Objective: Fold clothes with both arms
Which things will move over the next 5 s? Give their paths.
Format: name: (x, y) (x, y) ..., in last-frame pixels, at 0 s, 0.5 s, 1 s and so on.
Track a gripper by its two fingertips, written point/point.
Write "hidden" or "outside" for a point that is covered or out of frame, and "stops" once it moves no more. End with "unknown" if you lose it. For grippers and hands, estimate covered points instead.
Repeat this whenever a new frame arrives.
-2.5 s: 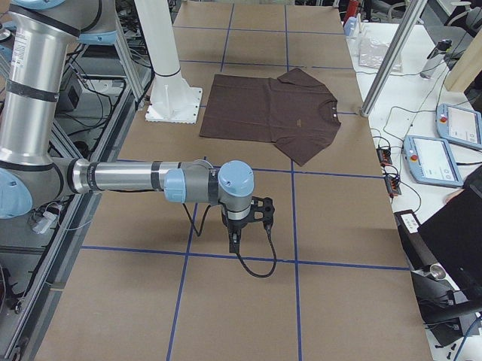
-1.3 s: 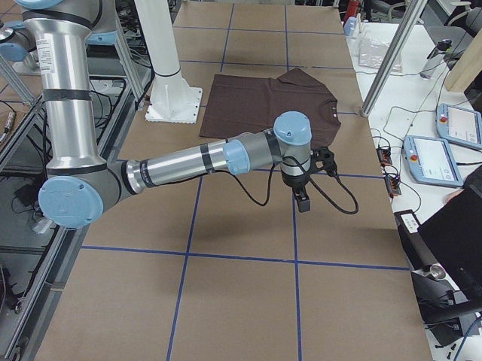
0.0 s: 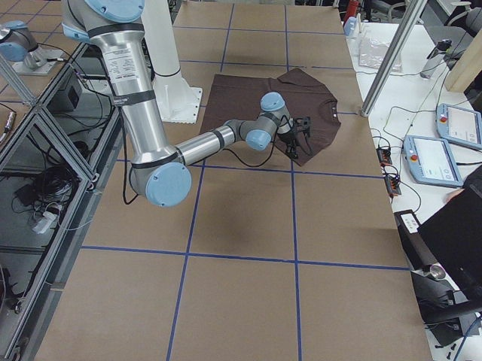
robot's right gripper: (298, 146)/(297, 158) (300, 151)/(300, 161) (302, 156)/(301, 166) (302, 156)/(301, 165) (302, 157)/(301, 166) (302, 158)/(301, 166) (302, 158)/(301, 166) (302, 161)/(302, 163) (305, 152)/(305, 152) (306, 128)/(306, 128) (303, 123)/(303, 123)

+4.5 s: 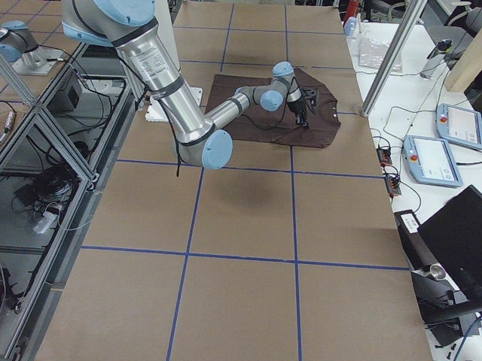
robot's left gripper: outside outside outside outside/(287, 4) (297, 28)/(294, 33) (299, 58)/(299, 61) (299, 65)/(300, 68) (298, 68)/(299, 72) stops
robot's right gripper: (307, 129)/(307, 129) (303, 123)/(303, 123) (304, 116)/(303, 122) (311, 106)/(312, 119) (313, 122)/(317, 137) (310, 135)/(316, 151) stops

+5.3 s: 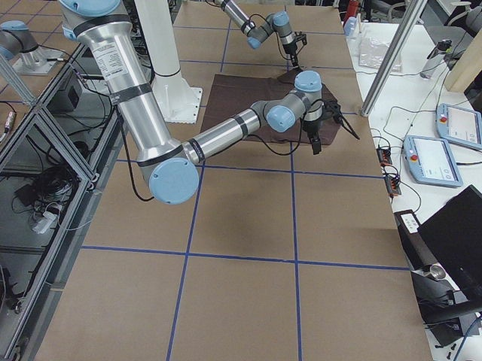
robot's left gripper: (297, 71)/(297, 72) (299, 71)/(299, 72) (297, 80)/(297, 80) (298, 84)/(298, 84) (299, 86)/(299, 86) (298, 83)/(299, 87) (290, 70)/(291, 78) (267, 63)/(267, 69) (234, 67)/(235, 71) (218, 73)/(219, 77) (215, 74)/(216, 78)
robot's right gripper: (310, 137)/(316, 153) (310, 137)/(316, 153) (310, 137)/(316, 153) (310, 137)/(316, 154) (310, 137)/(316, 154) (307, 132)/(311, 149) (284, 114)/(283, 130) (246, 112)/(240, 127) (225, 115)/(218, 128) (222, 114)/(215, 127) (221, 113)/(215, 126)

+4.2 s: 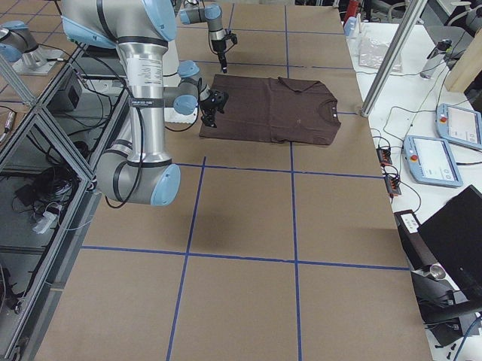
robot's left gripper: (225, 71)/(226, 74) (216, 74)/(218, 77) (215, 74)/(216, 78) stops
robot's right gripper: (223, 114)/(216, 127) (222, 113)/(215, 126) (221, 113)/(214, 126) (221, 113)/(214, 126) (221, 113)/(214, 126) (221, 113)/(214, 126) (221, 113)/(214, 126) (216, 116)/(210, 125) (208, 125)/(202, 132) (207, 131)/(202, 137) (206, 133)/(203, 135)

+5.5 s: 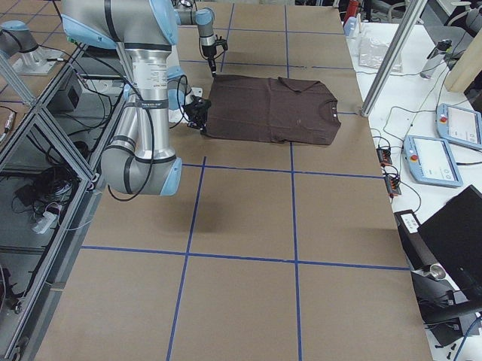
dark brown T-shirt: (270, 110) (265, 106) (259, 102) (267, 102) (273, 102) (277, 105) stops
robot's left gripper: (214, 78)/(214, 78) (206, 56)/(206, 56) (209, 40)/(209, 40) (241, 41)/(241, 41) (271, 47)/(271, 47) (288, 62)/(288, 62) (293, 70)/(293, 70) (293, 70)/(293, 70) (293, 66)/(292, 71) (272, 57)/(271, 65) (250, 70)/(251, 73)
robot's right gripper: (205, 132)/(205, 133) (203, 111)/(203, 111) (203, 92)/(203, 93) (239, 93)/(238, 94) (278, 106)/(278, 107) (294, 118)/(294, 118) (299, 126)/(299, 126) (301, 130)/(301, 130) (305, 125)/(302, 132) (306, 118)/(301, 131) (305, 118)/(301, 132)

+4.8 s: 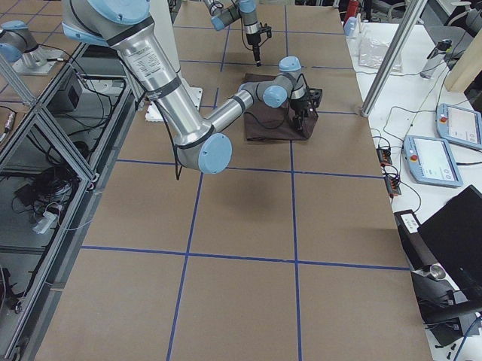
dark brown T-shirt: (279, 108) (279, 108) (279, 106) (278, 104) (277, 101) (287, 94) (299, 87) (303, 88) stops
robot's left gripper: (258, 61)/(258, 68) (247, 73)/(247, 76) (247, 78)/(248, 80) (247, 79)/(248, 79) (261, 70)/(261, 70) (296, 59)/(296, 60) (322, 61)/(322, 61) (327, 55)/(327, 57) (322, 47)/(321, 55) (319, 49)/(317, 58) (318, 50)/(316, 59)
robot's right gripper: (306, 118)/(301, 131) (305, 118)/(301, 132) (305, 119)/(300, 133) (305, 119)/(300, 133) (305, 119)/(300, 133) (305, 119)/(300, 132) (305, 118)/(300, 131) (301, 115)/(296, 129) (300, 105)/(295, 117) (298, 101)/(294, 112) (294, 105)/(290, 113)

